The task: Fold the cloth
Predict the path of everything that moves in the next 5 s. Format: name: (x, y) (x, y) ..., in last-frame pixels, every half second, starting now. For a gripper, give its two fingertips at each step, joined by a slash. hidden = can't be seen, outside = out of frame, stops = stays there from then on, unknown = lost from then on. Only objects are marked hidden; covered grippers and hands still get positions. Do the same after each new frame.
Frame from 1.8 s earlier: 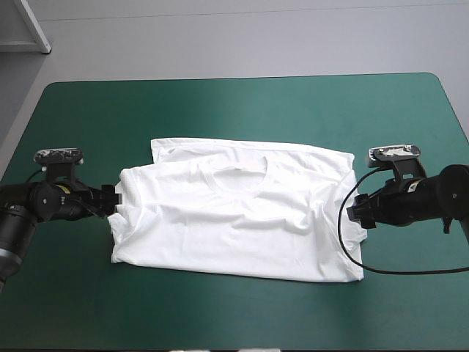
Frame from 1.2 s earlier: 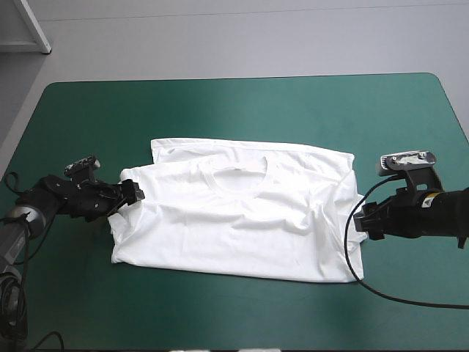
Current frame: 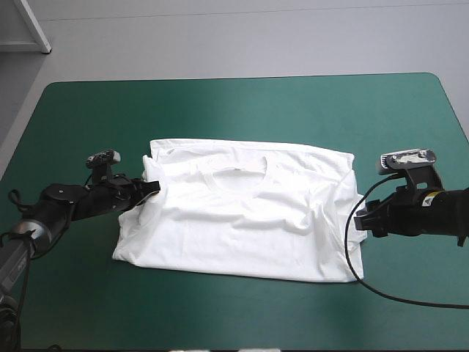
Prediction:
white T-shirt: (241, 210) (242, 210) (243, 210) (243, 210) (243, 210) (243, 210) (244, 210) (244, 210) (242, 207) (239, 204) (240, 195)
left gripper: (157, 191)/(158, 185) (169, 202)/(171, 190) (173, 211)/(176, 193) (137, 215)/(142, 193) (124, 249)/(130, 226) (137, 258)/(144, 238) (136, 255)/(140, 248) (136, 255)/(139, 249) (129, 247)/(133, 242) (122, 239)/(127, 235) (129, 213)/(134, 210)
right gripper: (374, 235)/(367, 203) (374, 236)/(368, 204) (374, 239)/(367, 207) (371, 258)/(365, 227) (370, 278)/(364, 246) (368, 277)/(362, 245) (356, 274)/(347, 244) (341, 268)/(333, 246) (341, 267)/(335, 252) (342, 266)/(337, 258) (338, 237)/(333, 232)

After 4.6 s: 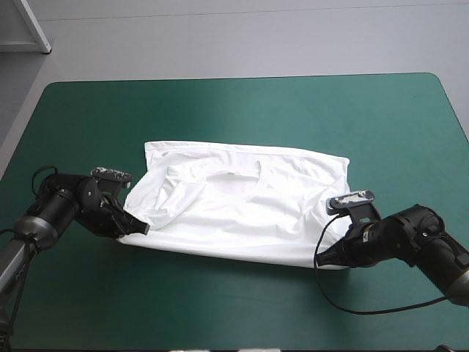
white T-shirt: (239, 203) (241, 192) (242, 182) (244, 171) (244, 170) (244, 169) (244, 169) (244, 169) (244, 169) (240, 169) (229, 163)
left gripper: (121, 237)/(126, 234) (131, 206)/(136, 204) (141, 176)/(146, 173) (151, 145)/(156, 143) (148, 121)/(154, 109) (157, 103)/(164, 88) (198, 114)/(202, 111) (223, 157)/(227, 154) (233, 174)/(238, 171) stops
right gripper: (342, 265)/(338, 260) (337, 229)/(332, 224) (331, 192)/(327, 189) (325, 155)/(321, 153) (329, 146)/(325, 131) (341, 147)/(338, 122) (367, 173)/(367, 147) (350, 180)/(351, 156) (331, 184)/(332, 162) (314, 185)/(313, 173) (302, 155)/(302, 146)

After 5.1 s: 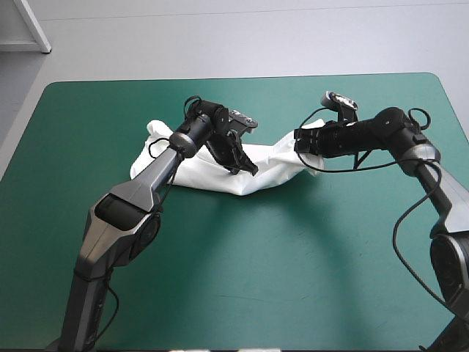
white T-shirt: (227, 162) (223, 160) (220, 159) (207, 158) (191, 159) (181, 162) (174, 164) (169, 165) (169, 165) (172, 165) (209, 158)
left gripper: (234, 174)/(238, 171) (230, 167)/(234, 164) (204, 134)/(208, 132) (157, 123)/(161, 120) (130, 137)/(134, 134) (117, 151)/(121, 148) (112, 152)/(116, 149) (109, 153)/(113, 150) (102, 156)/(106, 153) stops
right gripper: (300, 150)/(300, 141) (290, 145)/(290, 137) (282, 139)/(281, 131) (231, 135)/(230, 128) (182, 148)/(181, 142) (151, 160)/(149, 154) (166, 146)/(162, 131) (195, 142)/(190, 120) (208, 172)/(205, 153) (214, 174)/(211, 164) (253, 161)/(250, 156)

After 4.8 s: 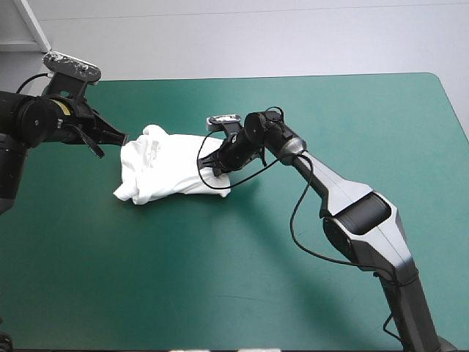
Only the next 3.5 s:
white T-shirt: (174, 166) (258, 147) (348, 129) (366, 127) stops
left gripper: (100, 158)/(104, 155) (100, 158)/(104, 155) (100, 158)/(104, 155) (99, 157)/(103, 154) (100, 183)/(106, 172) (102, 217)/(110, 196) (106, 258)/(111, 228) (110, 285)/(111, 252)
right gripper: (218, 175)/(215, 171) (301, 141)/(298, 136) (401, 133)/(388, 128) (416, 121)/(402, 114) (401, 159)/(390, 143) (384, 211)/(376, 184) (378, 249)/(371, 218) (380, 265)/(372, 235)

